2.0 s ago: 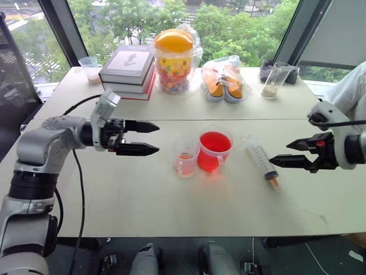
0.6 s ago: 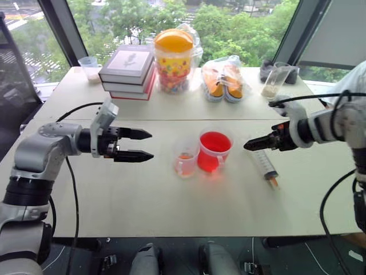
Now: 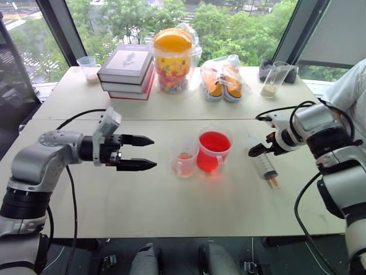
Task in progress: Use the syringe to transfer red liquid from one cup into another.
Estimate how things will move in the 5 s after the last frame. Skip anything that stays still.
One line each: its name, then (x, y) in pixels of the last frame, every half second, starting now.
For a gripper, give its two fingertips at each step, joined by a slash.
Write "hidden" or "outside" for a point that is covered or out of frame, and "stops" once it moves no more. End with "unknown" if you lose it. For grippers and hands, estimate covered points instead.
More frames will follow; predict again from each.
clear plastic syringe: (261, 160) (263, 161) (264, 101) (238, 90) (227, 109) (223, 114) (223, 113) (220, 113) (220, 114) stops
left gripper: (154, 143)/(157, 164) (154, 142)/(157, 164) (158, 132)/(163, 152) (162, 129)/(165, 149) (171, 118)/(176, 138) (206, 103)/(213, 122) (217, 96)/(224, 116) (218, 92)/(224, 114) (218, 92)/(225, 115) (219, 91)/(225, 116) (225, 97)/(233, 111)
right gripper: (248, 154)/(256, 147) (249, 155)/(255, 145) (252, 96)/(259, 92) (226, 86)/(244, 80) (216, 106)/(233, 100) (213, 115)/(229, 106) (213, 116)/(229, 106) (210, 118)/(226, 107) (209, 119)/(226, 108) stops

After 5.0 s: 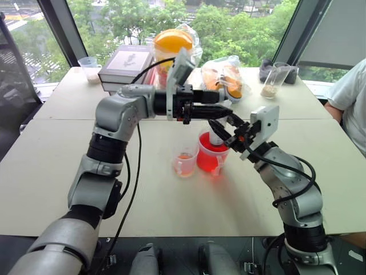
clear plastic syringe: (219, 117) (218, 118) (221, 114) (220, 116) (220, 115) (222, 112) (216, 104) (196, 102) (189, 111) (188, 116) (187, 118)
left gripper: (225, 97)/(233, 111) (226, 97)/(229, 101) (229, 90)/(233, 94) (229, 88)/(233, 92) (230, 86)/(233, 89) (226, 79)/(231, 90) (190, 84)/(196, 103) (168, 78)/(177, 96) (170, 72)/(179, 89) (181, 69)/(188, 89) (190, 84)/(193, 88)
right gripper: (208, 120)/(224, 111) (206, 118)/(223, 109) (209, 115)/(226, 108) (208, 118)/(225, 111) (208, 118)/(225, 111) (210, 116)/(227, 109) (204, 108)/(220, 100) (183, 109)/(198, 100) (178, 117)/(192, 106) (177, 121)/(191, 111) (176, 124)/(190, 113)

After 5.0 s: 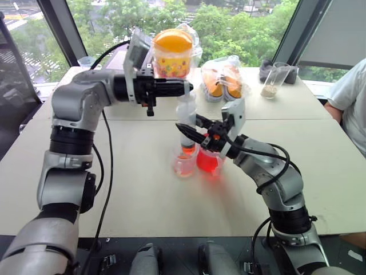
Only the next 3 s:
clear plastic syringe: (187, 118) (182, 120) (182, 121) (187, 112) (213, 77) (260, 120) (256, 161)
left gripper: (190, 84)/(193, 88) (186, 86)/(189, 89) (185, 90)/(188, 93) (166, 84)/(172, 102) (164, 102)/(169, 121) (171, 113)/(176, 134) (173, 113)/(178, 135)
right gripper: (176, 124)/(190, 113) (170, 122)/(185, 112) (170, 122)/(185, 112) (176, 112)/(190, 103) (201, 77)/(216, 69) (247, 114)/(253, 109) (241, 154)/(248, 144)

